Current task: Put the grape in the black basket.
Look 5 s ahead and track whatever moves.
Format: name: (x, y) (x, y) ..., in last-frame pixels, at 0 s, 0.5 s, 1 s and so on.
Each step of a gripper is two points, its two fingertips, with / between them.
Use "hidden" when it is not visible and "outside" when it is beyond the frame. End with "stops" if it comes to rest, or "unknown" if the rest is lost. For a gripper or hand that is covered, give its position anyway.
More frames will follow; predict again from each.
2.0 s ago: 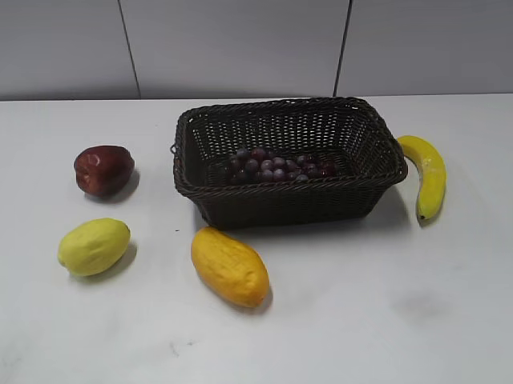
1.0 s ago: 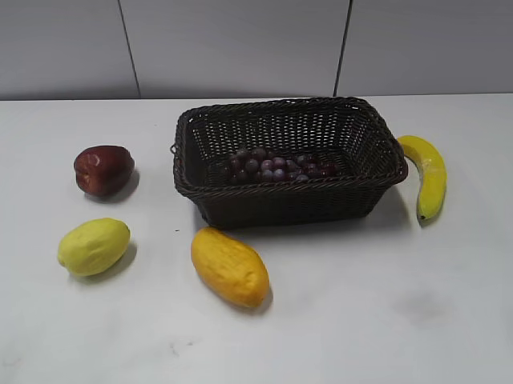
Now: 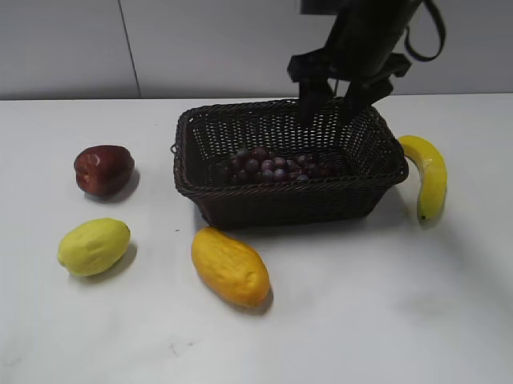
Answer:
bunch of purple grapes: (280, 170) (280, 170) (280, 169) (291, 160) (292, 168) (289, 167) (281, 130) (320, 90) (398, 107) (427, 208) (417, 291)
robot's right gripper: (305, 121)/(342, 117) (292, 171)/(324, 165) (307, 169)/(308, 169) (292, 110)/(301, 109) (271, 130)/(306, 123) (277, 174)/(298, 166) (274, 110)/(282, 108) outside outside (455, 170)/(467, 166) (411, 253)/(421, 248)

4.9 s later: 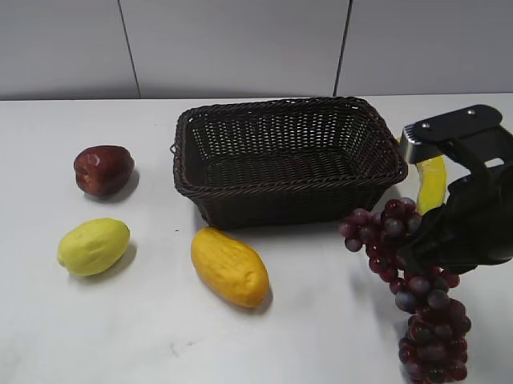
bunch of purple grapes: (417, 286) (420, 306) (422, 320) stops
robot's right gripper: (417, 245)/(428, 241) (392, 282)/(432, 263) (442, 160)/(498, 143) outside outside outside outside outside outside (242, 42)/outside outside

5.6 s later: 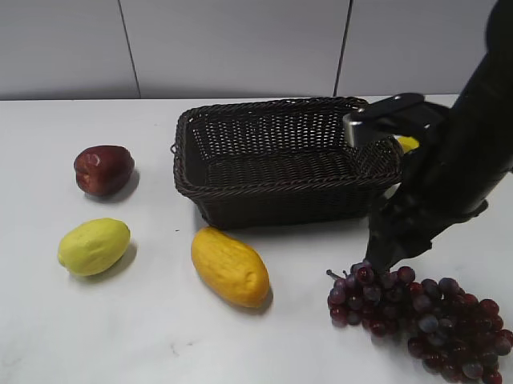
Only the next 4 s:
bunch of purple grapes: (422, 320) (420, 317) (410, 260) (349, 76) (289, 81) (284, 144) (286, 163) stops
robot's right gripper: (379, 258)/(418, 233) (366, 306)/(391, 283) (373, 215)/(390, 202) outside (276, 43)/(292, 32) (276, 81)/(312, 54) (385, 75)/(427, 70) (501, 111)/outside outside

